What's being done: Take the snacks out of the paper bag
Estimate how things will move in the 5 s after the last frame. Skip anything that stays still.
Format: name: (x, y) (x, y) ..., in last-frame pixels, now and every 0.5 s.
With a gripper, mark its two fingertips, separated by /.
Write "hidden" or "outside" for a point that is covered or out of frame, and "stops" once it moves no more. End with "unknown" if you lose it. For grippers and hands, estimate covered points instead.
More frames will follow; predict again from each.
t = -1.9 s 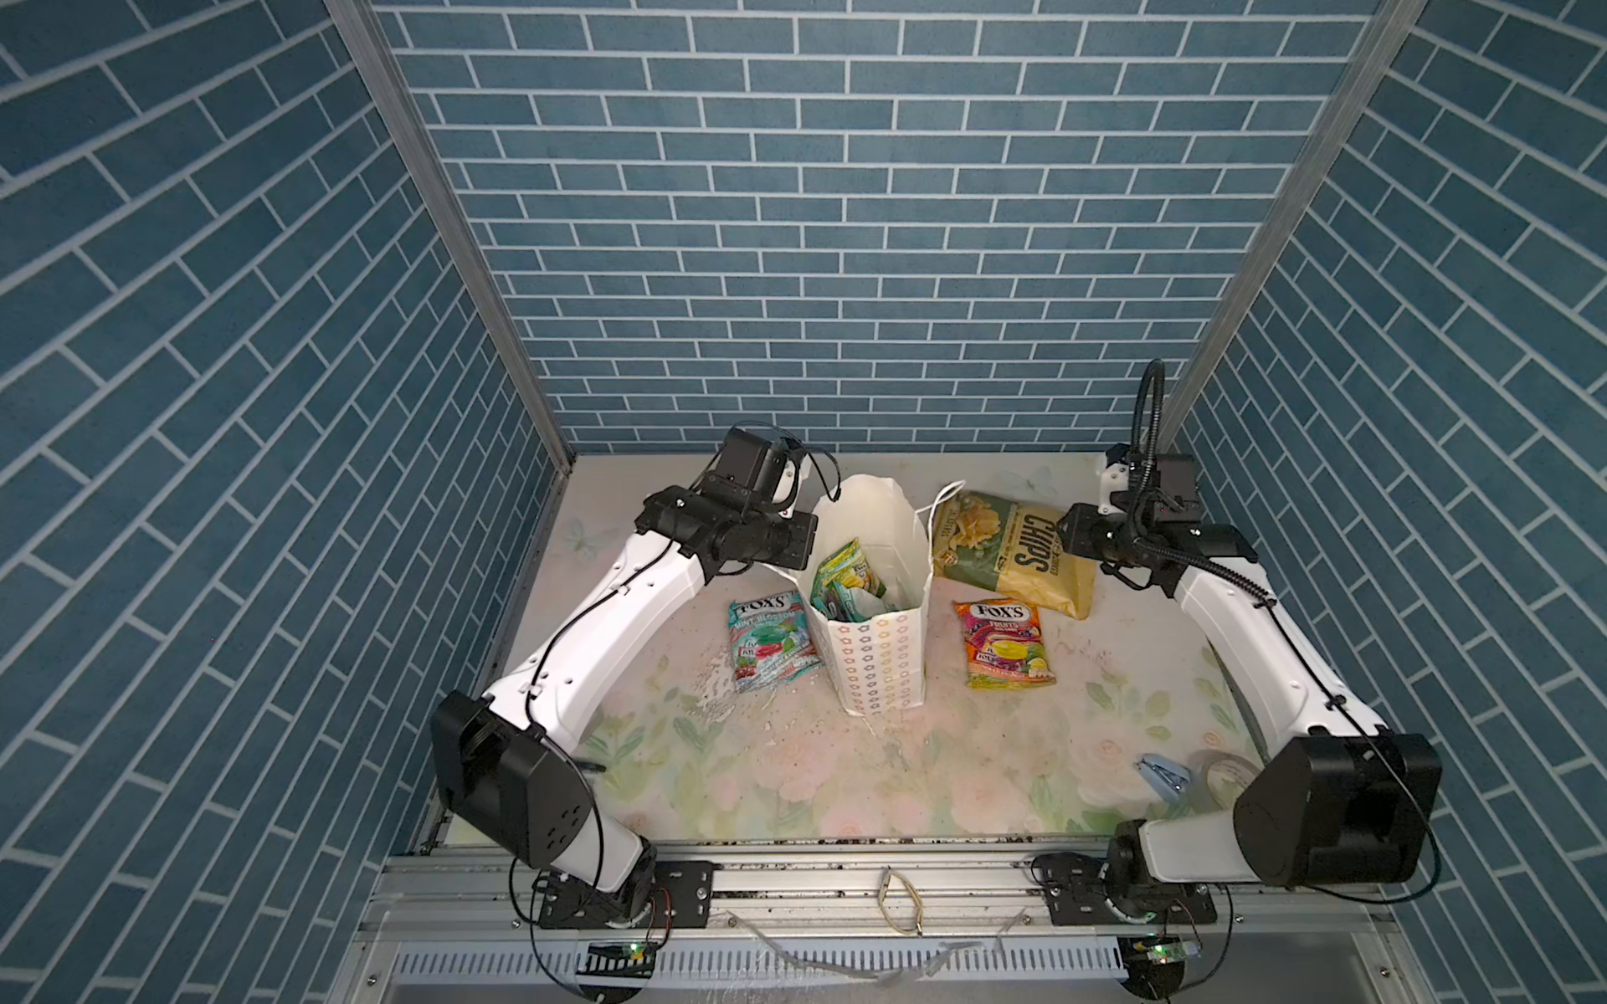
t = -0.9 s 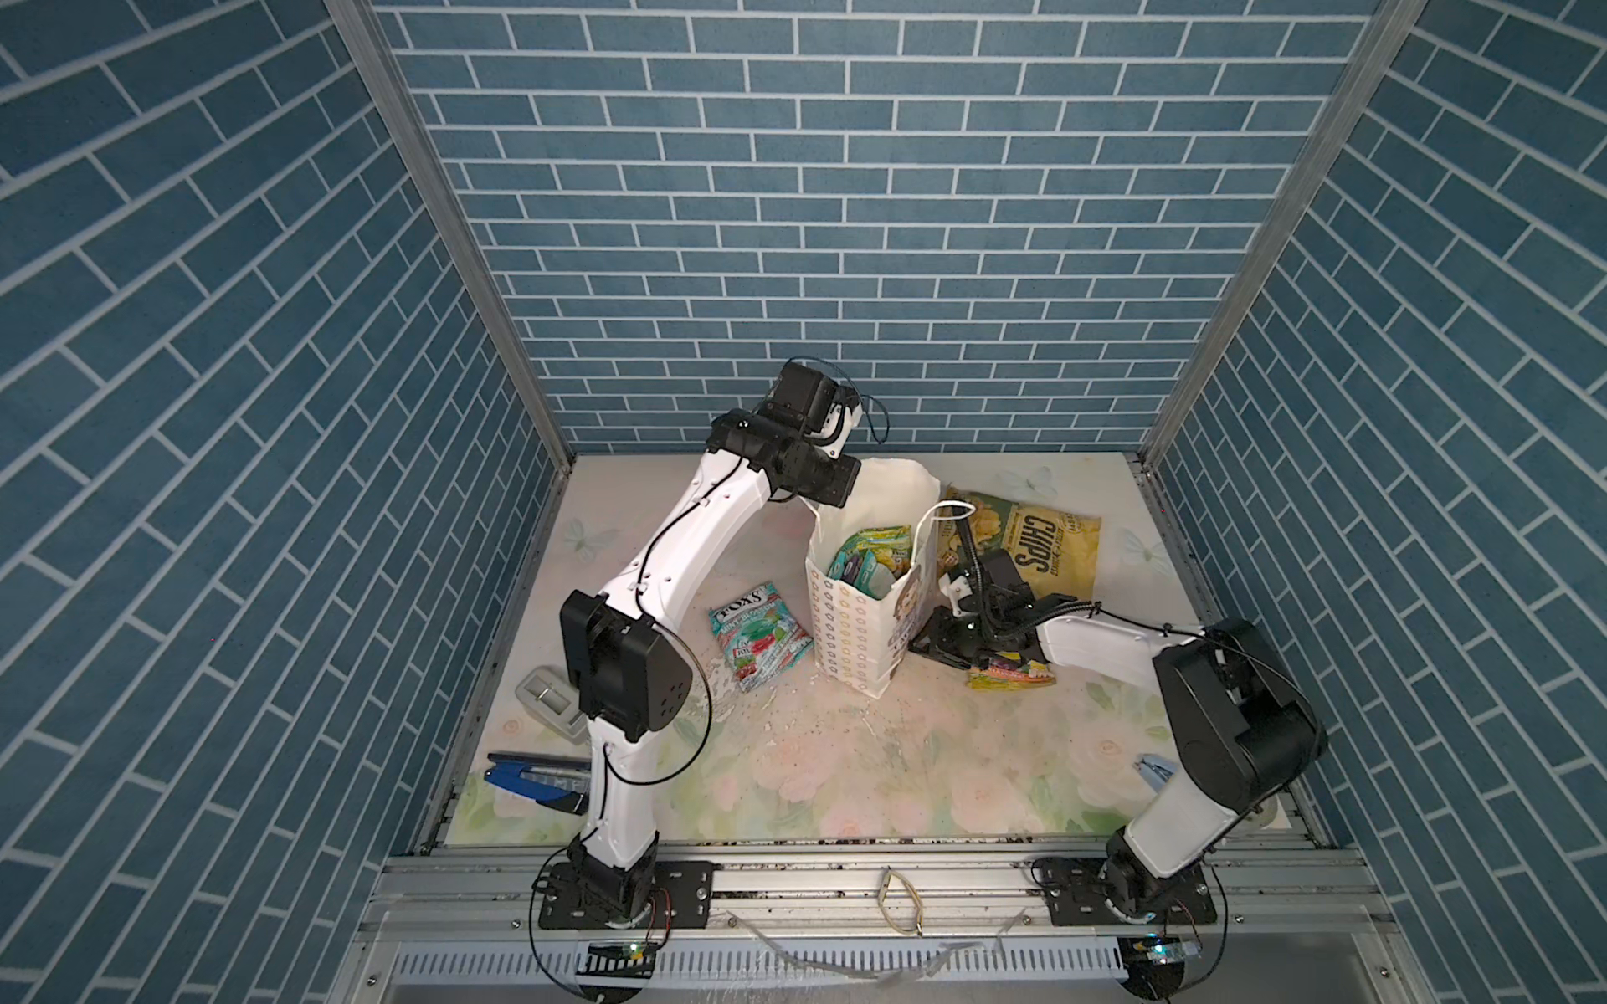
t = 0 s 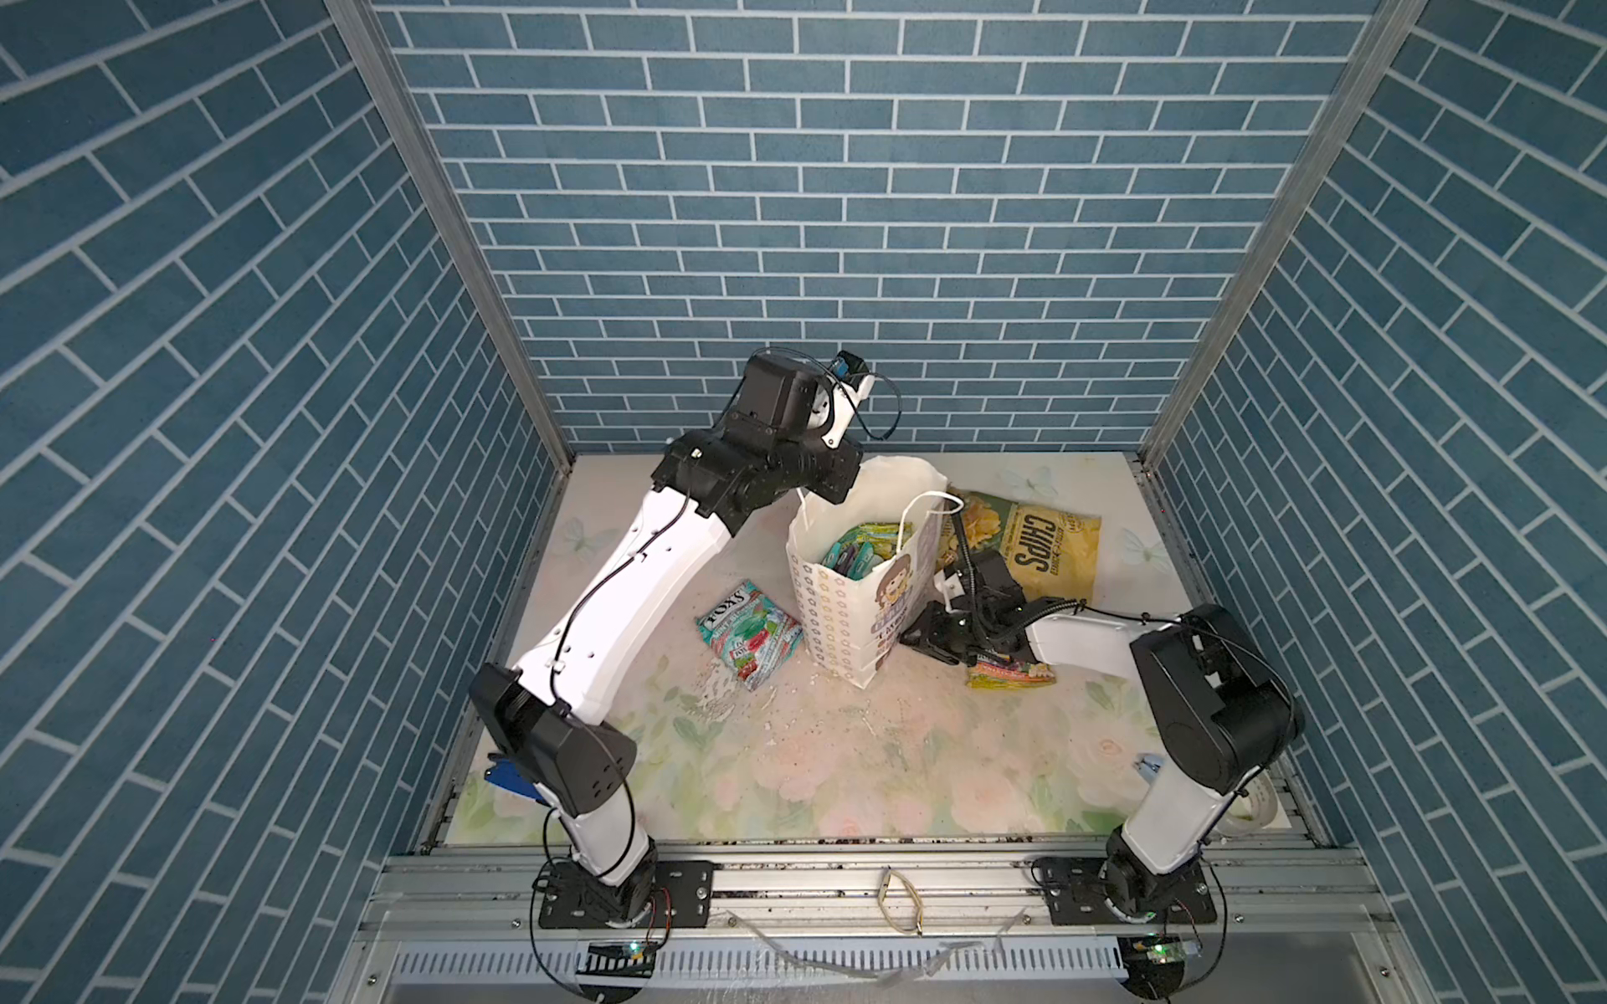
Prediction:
white paper bag: (866, 570) (866, 570) (866, 570) (866, 567) (871, 563) (867, 553) (849, 537) (840, 529) (858, 555) (869, 567) (873, 561)
green Fox's candy packet: (866, 557) (866, 557) (866, 557) (864, 555) (868, 552) (864, 544) (845, 530) (837, 522) hidden (879, 562) hidden
robot's left gripper: (849, 449)/(860, 455) (784, 506)/(807, 513) (787, 519)/(802, 522) (803, 510)/(803, 511) (812, 492)/(813, 493) (819, 493)/(820, 493) (825, 477)/(826, 477) (833, 490)/(834, 491) (866, 532)/(867, 533) (885, 558)/(886, 558) (890, 546)/(891, 546)
robot's right gripper: (900, 640)/(910, 646) (900, 636)/(910, 641) (908, 632)/(919, 637) (966, 594)/(977, 600) (946, 606)/(955, 610) (907, 623)/(913, 628) (863, 595)/(867, 599) (922, 617)/(930, 622) (976, 592)/(985, 597) (980, 598)/(987, 602) (901, 634)/(904, 636)

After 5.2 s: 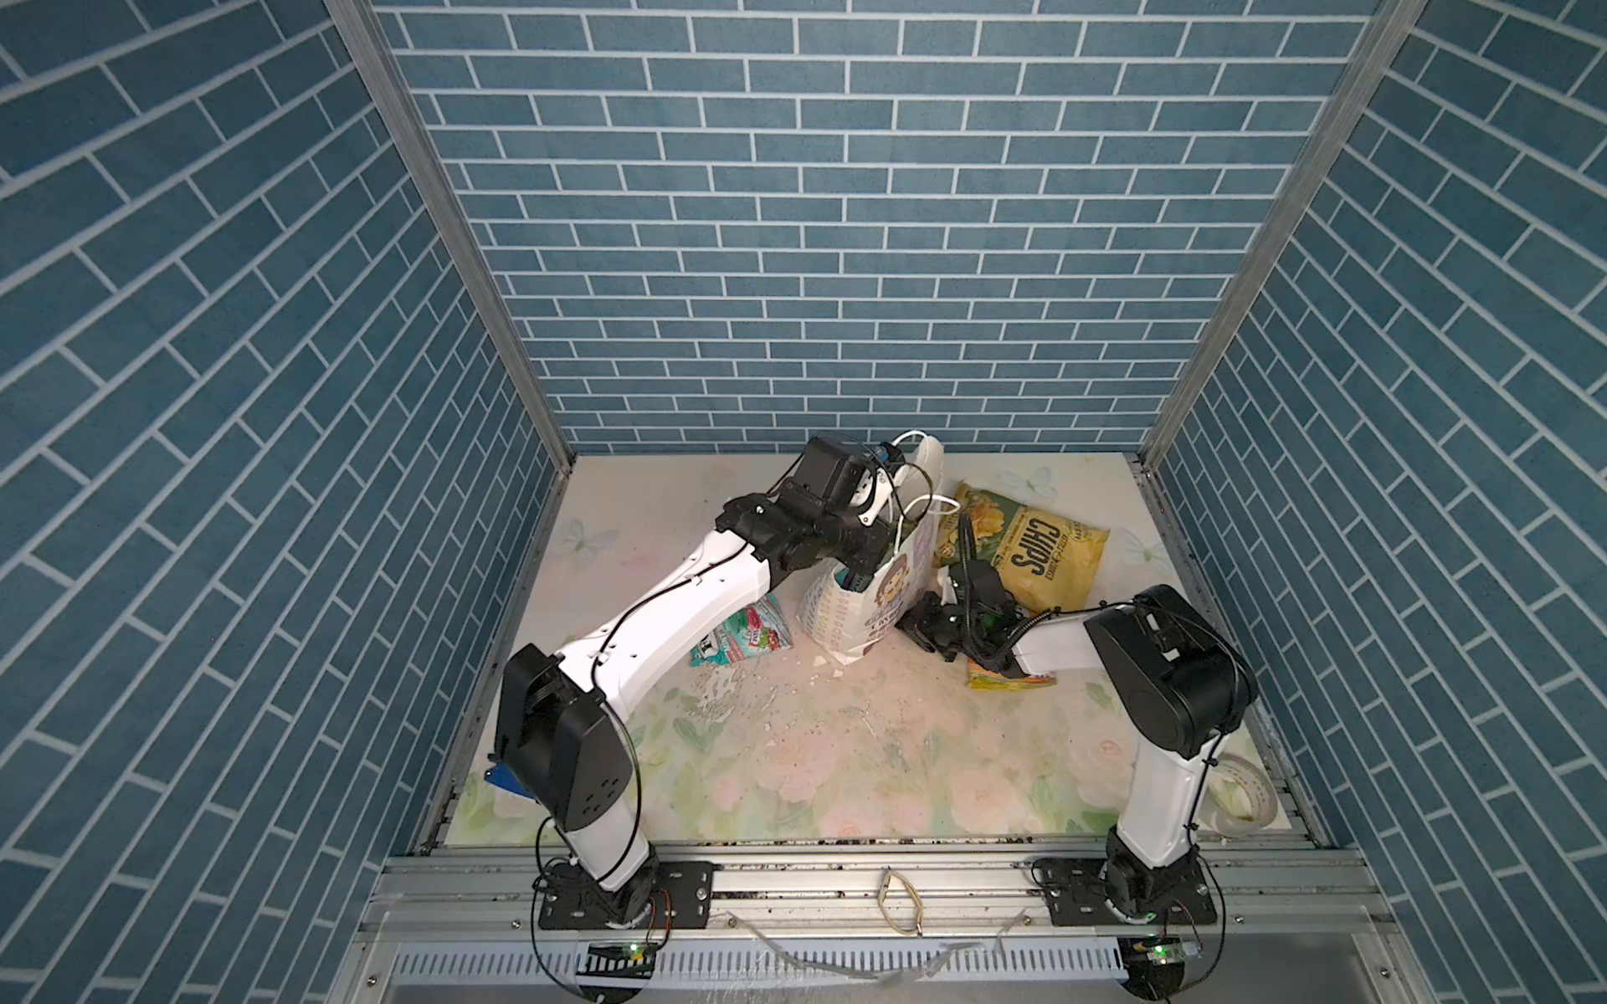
robot's left gripper: (884, 533)/(885, 534) (894, 509)/(895, 509) (889, 519)/(890, 520) (901, 534)/(902, 535) (898, 552)/(899, 553) (894, 545)/(895, 546) (905, 547)/(906, 547) (936, 560)/(937, 561) (903, 588)/(904, 589) stops
robot's right gripper: (892, 622)/(894, 624) (859, 595)/(861, 597) (915, 619)/(919, 624) (907, 612)/(907, 612) (876, 587)/(876, 587) (844, 561)/(844, 561) (914, 592)/(914, 592) (1006, 596)/(1007, 597) (1049, 628)/(1052, 630) (1030, 560)/(1038, 565) (1003, 524)/(1011, 530)

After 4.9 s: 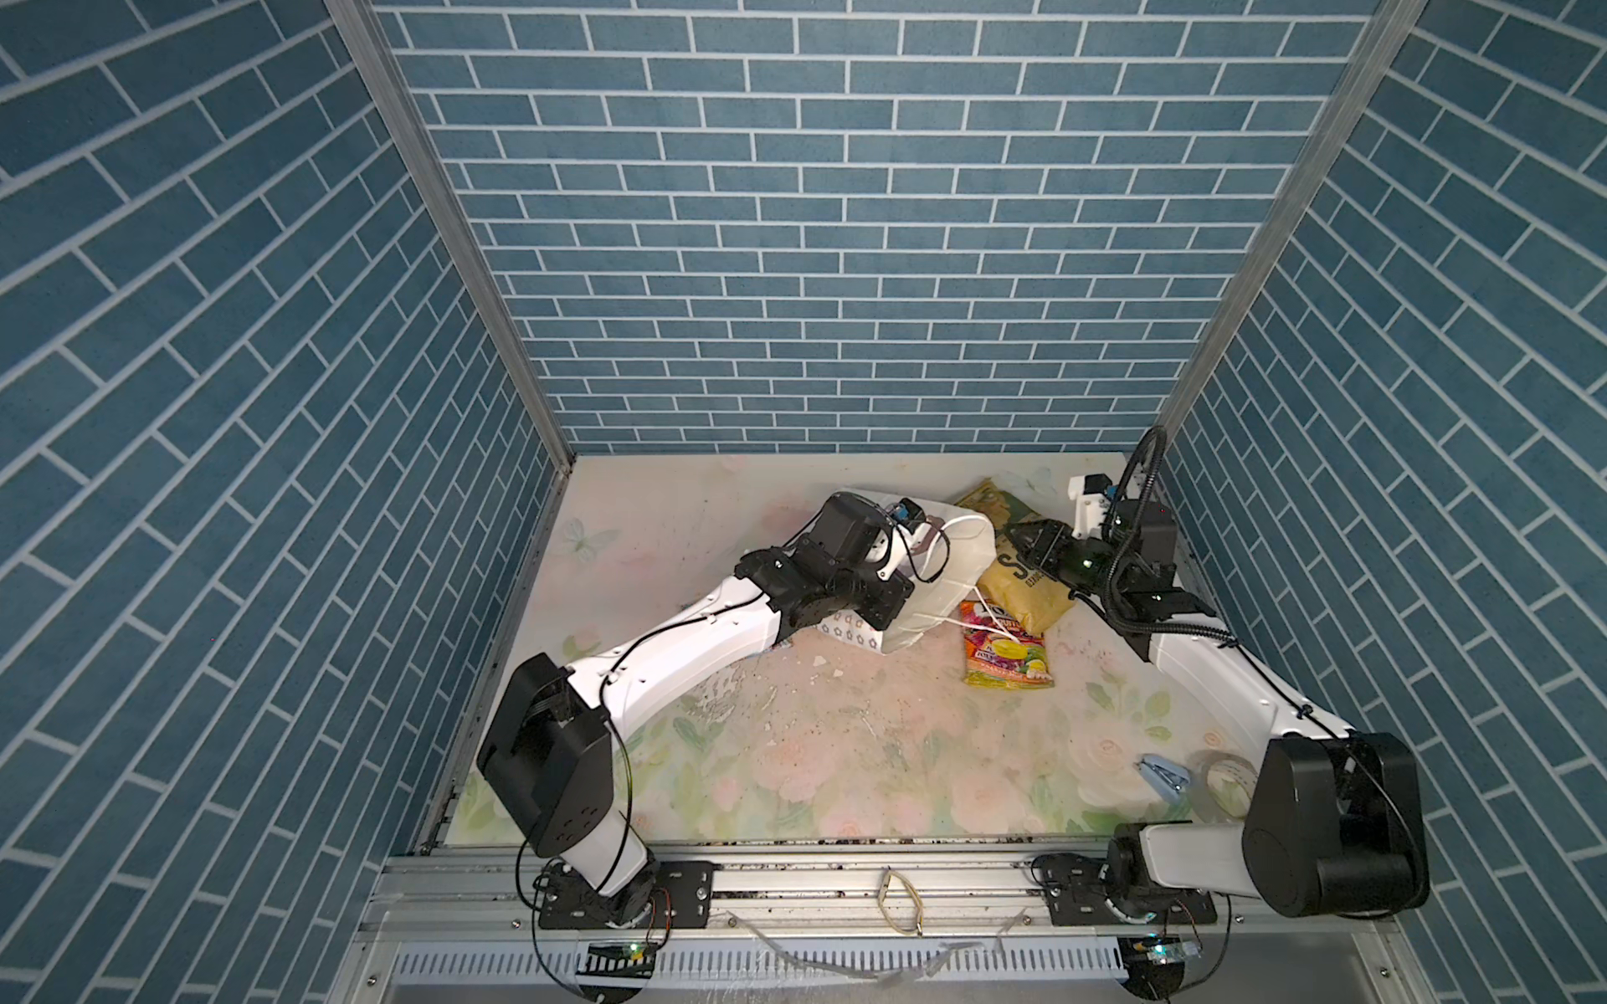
white paper bag: (894, 567) (894, 570) (894, 570) (893, 571) (889, 579) (882, 585) (874, 587) stops
robot's left gripper: (906, 586)/(907, 587) (907, 583)/(908, 584) (908, 583)/(909, 584) (907, 585)/(908, 586) (890, 578)/(901, 587) (877, 567)/(901, 585) (861, 565)/(887, 586) (844, 575)/(871, 599) (852, 579)/(877, 606) (852, 558)/(877, 581) (859, 567)/(878, 586)
robot's right gripper: (1006, 528)/(1014, 534) (995, 538)/(1007, 543) (977, 541)/(990, 544) (977, 546)/(982, 546) (967, 560)/(967, 560) (959, 583)/(959, 583) (941, 585)/(941, 585) stops

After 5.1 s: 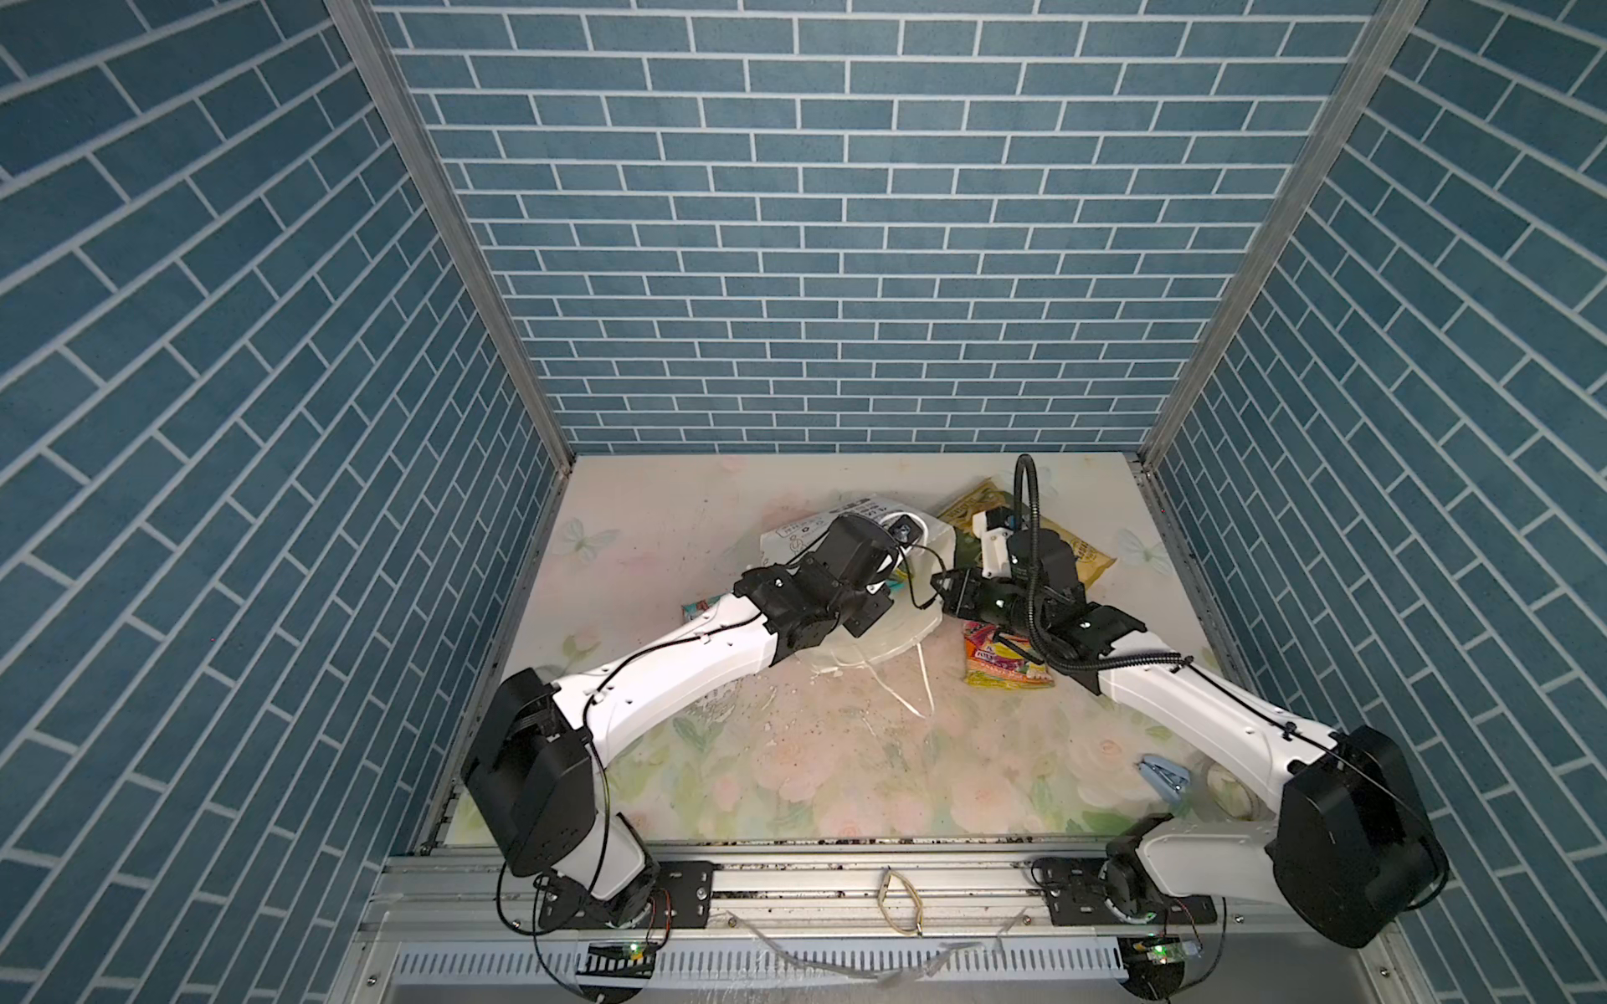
robot's left gripper: (864, 571)/(873, 581) (849, 563)/(851, 564) (879, 582)/(881, 583) stops
robot's right gripper: (932, 581)/(932, 581) (940, 591)/(940, 591) (952, 610)/(955, 611) (940, 622)/(941, 623) (892, 608)/(892, 611) (920, 578)/(917, 592) (915, 578)/(913, 593) (905, 576)/(903, 591) (901, 562)/(898, 577) (892, 556)/(889, 571) (884, 555)/(882, 565)

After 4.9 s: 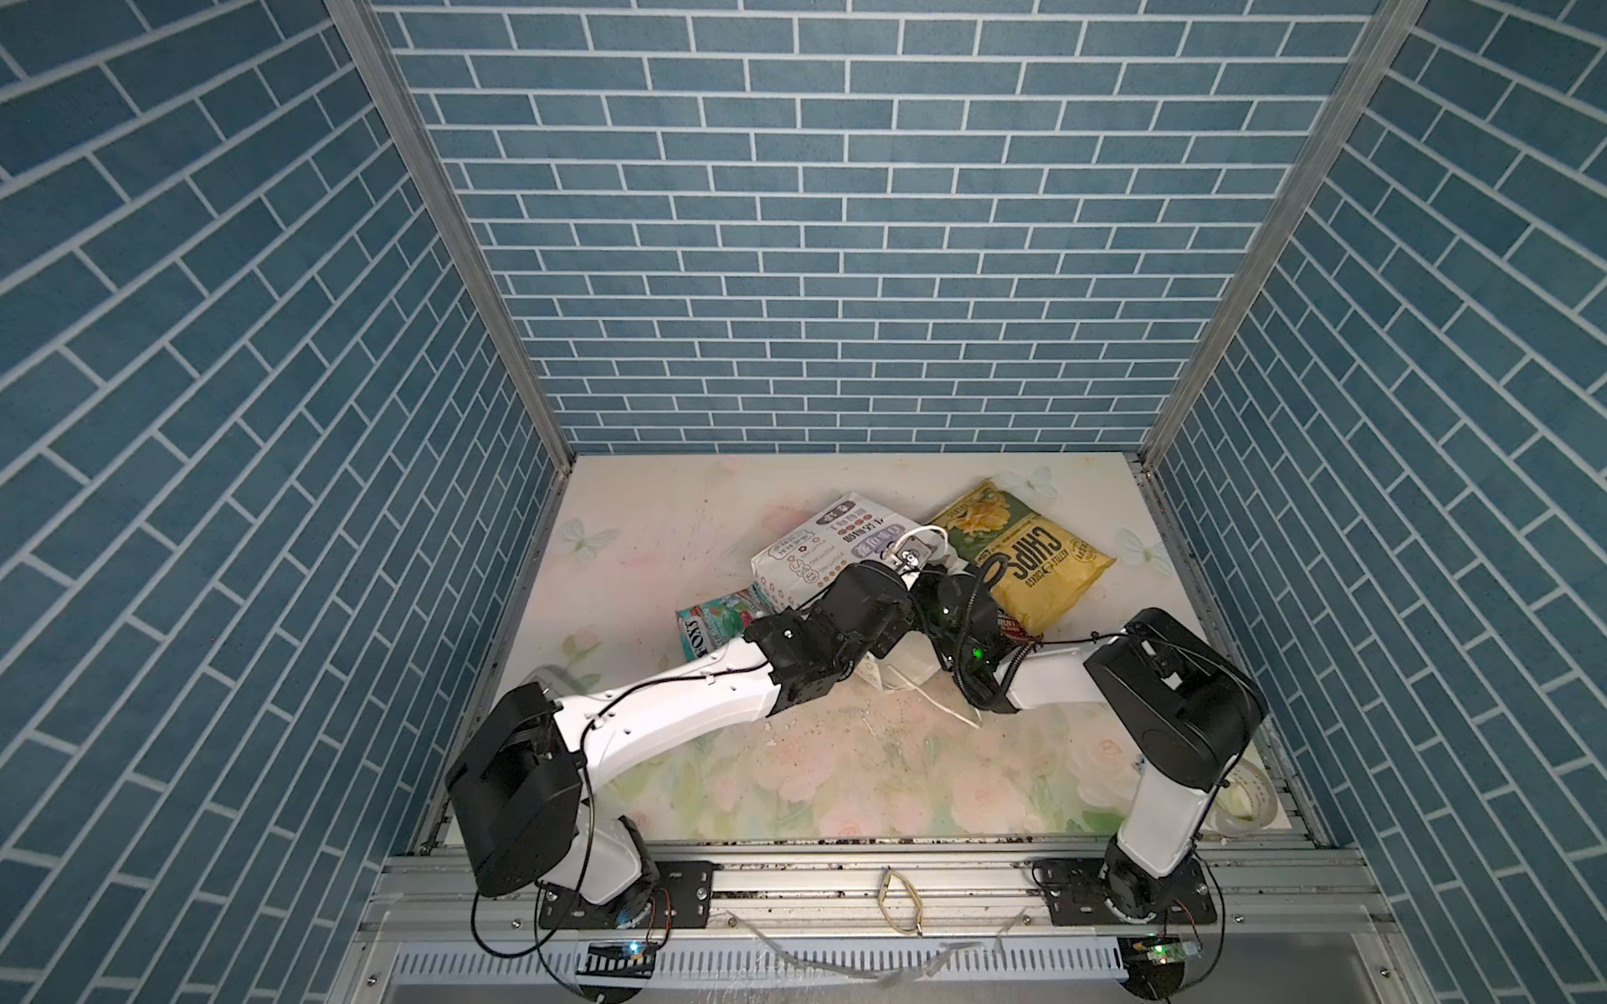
green Fox's candy packet: hidden hidden hidden hidden hidden (899, 582) (926, 597) (1007, 647) (1069, 717) (1097, 742) (1057, 738)
robot's left gripper: (889, 585)/(891, 586) (887, 587)/(888, 588) (882, 584)/(884, 585) (871, 571)/(872, 572) (866, 563)/(867, 564) (864, 563)/(865, 564) stops
robot's right gripper: (886, 555)/(884, 566) (873, 558)/(871, 565) (868, 559)/(868, 559) (866, 558)/(866, 558) (874, 554)/(874, 554) (897, 574)/(897, 574) (938, 580)/(938, 580) (1034, 624)/(1034, 624) (1076, 696)/(1076, 696) (1119, 714)/(1119, 714) (1050, 718)/(1050, 718)

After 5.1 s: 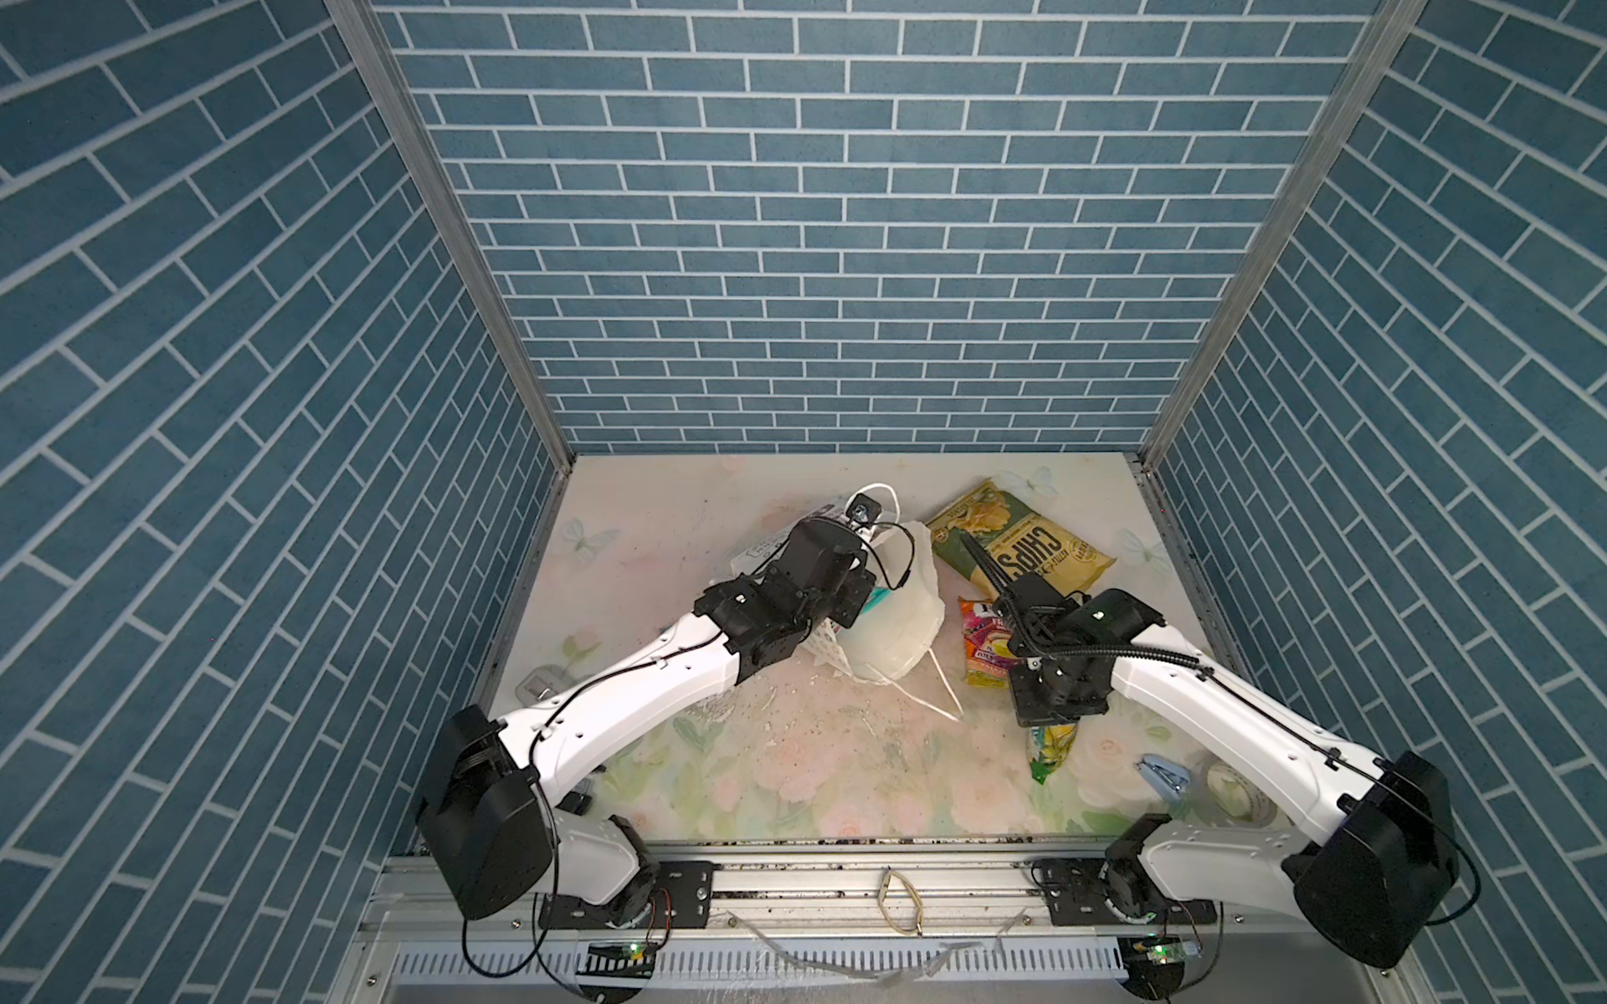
robot's right gripper: (1041, 714)/(1041, 714) (993, 705)/(1003, 706) (1004, 653)/(1018, 654) (903, 640)/(909, 640) (862, 621)/(867, 622) (848, 590)/(855, 592) (849, 584)/(863, 588) (848, 581)/(861, 585) (845, 575)/(858, 580) (834, 569)/(846, 573) (830, 570)/(831, 571)

